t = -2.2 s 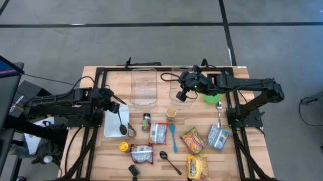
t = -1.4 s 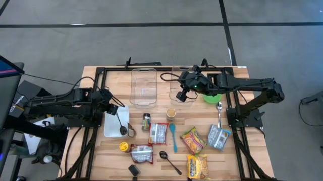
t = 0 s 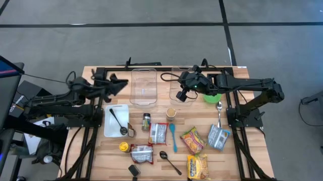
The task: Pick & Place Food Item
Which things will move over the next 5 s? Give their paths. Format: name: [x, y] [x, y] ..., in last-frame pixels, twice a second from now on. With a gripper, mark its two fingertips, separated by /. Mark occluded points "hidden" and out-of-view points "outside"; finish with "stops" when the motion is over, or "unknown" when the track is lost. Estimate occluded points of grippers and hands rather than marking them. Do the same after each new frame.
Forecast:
robot's left gripper: [128, 80]/[127, 82] [127, 77]/[126, 80] [132, 79]/[131, 81] [134, 79]/[133, 82] [134, 80]/[133, 82] stops
robot's right gripper: [178, 80]/[178, 80] [178, 80]/[178, 80] [179, 82]/[179, 82] [189, 100]/[189, 100] [190, 105]/[190, 105] [190, 108]/[190, 108] [192, 113]/[192, 113] [197, 124]/[197, 124] [196, 128]/[196, 128] [198, 124]/[198, 124] [196, 126]/[196, 126]

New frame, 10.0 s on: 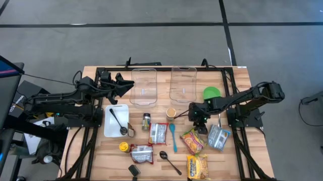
green and pink ramen packet: [193, 141] [193, 141] [193, 141] [193, 140] [192, 141] [190, 142] [184, 140] [178, 134] [176, 126] [175, 114] [182, 89]
robot's right gripper: [194, 130]/[193, 125] [194, 130]/[193, 126] [194, 130]/[193, 127] [193, 129]/[193, 129] [191, 129]/[191, 129] [188, 131]/[188, 131] [186, 131]/[186, 131] [183, 130]/[183, 130] [182, 123]/[182, 123] [182, 108]/[182, 108] [188, 81]/[188, 81]

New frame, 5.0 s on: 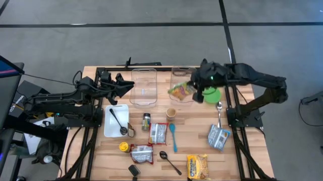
green and pink ramen packet: [182, 90] [181, 70] [184, 69] [187, 69] [187, 69] [184, 70] [180, 70] [178, 73] [179, 75] [180, 74] [180, 72]
robot's right gripper: [187, 82]/[187, 82] [187, 63]/[187, 63] [186, 64]/[186, 64] [190, 64]/[190, 64] [192, 63]/[192, 63] [188, 64]/[188, 64] [184, 63]/[184, 63] [183, 67]/[183, 67] [182, 66]/[182, 66] [185, 67]/[185, 67] [184, 64]/[184, 64]

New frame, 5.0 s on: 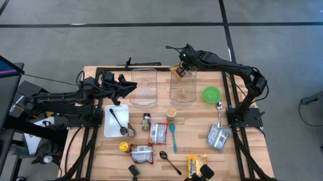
green and pink ramen packet: [180, 72] [183, 73] [185, 74] stops
robot's right gripper: [184, 64]/[184, 64] [187, 68]/[187, 68] [190, 70]/[190, 70] [191, 70]/[194, 67] [191, 69]/[196, 65] [197, 67]/[201, 64] [198, 92]/[199, 90] [205, 110]/[206, 108] [211, 123]/[212, 122] [209, 133]/[210, 131] [210, 137]/[211, 135]

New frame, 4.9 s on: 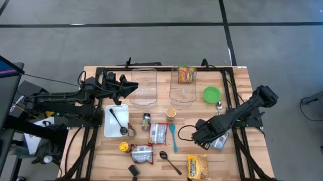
robot's right gripper: [209, 136]/[211, 134] [212, 141]/[215, 138] [203, 147]/[208, 146] [213, 150]/[215, 148] [223, 155]/[225, 153] [222, 155]/[226, 151] [221, 153]/[225, 149] [222, 152]/[224, 150] [223, 151]/[223, 151] [218, 155]/[218, 155] [211, 150]/[211, 150]

